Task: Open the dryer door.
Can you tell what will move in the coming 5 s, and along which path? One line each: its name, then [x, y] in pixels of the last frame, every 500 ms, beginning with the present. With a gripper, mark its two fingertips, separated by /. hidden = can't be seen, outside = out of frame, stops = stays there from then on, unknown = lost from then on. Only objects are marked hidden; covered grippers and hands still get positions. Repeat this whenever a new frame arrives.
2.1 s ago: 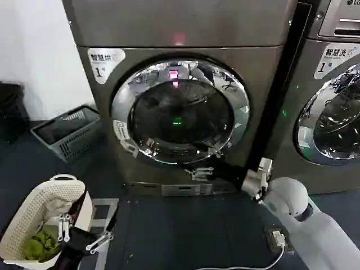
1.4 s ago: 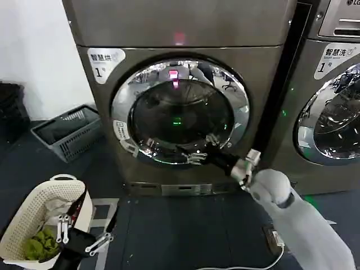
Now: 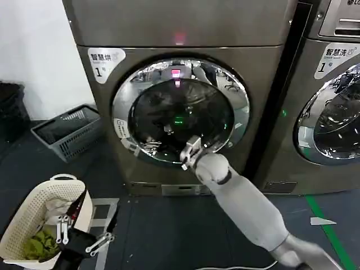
round chrome-rimmed glass dryer door: [181, 113] [181, 113] [182, 112] [181, 114] [180, 116] [179, 119] [178, 126] [178, 133] [183, 141] [186, 145] [189, 149]
left gripper: [87, 189]/[119, 206] [87, 189]/[119, 205] [86, 189]/[119, 204] [82, 188]/[115, 203] [76, 187]/[110, 201] [66, 185]/[100, 198] [39, 177]/[75, 187] [35, 168]/[72, 179] [55, 159]/[88, 172] [96, 150]/[124, 171] [132, 143]/[149, 171]
right gripper: [137, 140]/[157, 124] [126, 137]/[146, 123] [121, 137]/[138, 123] [116, 143]/[133, 126] [111, 151]/[128, 130] [107, 159]/[125, 135] [108, 173]/[127, 146] [115, 191]/[132, 158] [133, 213]/[142, 172] [174, 188]/[177, 155] [234, 181]/[250, 151]

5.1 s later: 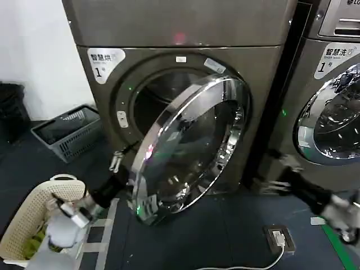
round chrome-rimmed glass dryer door: [190, 150] [205, 162] [230, 172] [289, 177] [306, 170] [312, 160] stops
left gripper: [138, 141]/[154, 172] [173, 141]/[189, 172] [208, 141]/[223, 172] [243, 143]/[258, 172] [263, 143]/[277, 171] [280, 142]/[294, 170] [282, 142]/[296, 169] [222, 146]/[242, 171] [132, 174]/[154, 185] [80, 190]/[96, 201] [58, 204]/[74, 204]

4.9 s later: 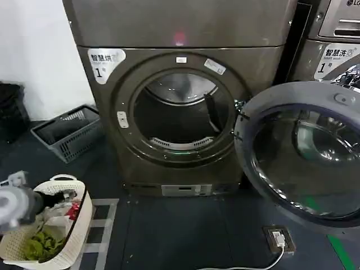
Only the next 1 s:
left gripper: [61, 201]/[75, 205] [48, 214]/[69, 202] [46, 213]/[67, 201]

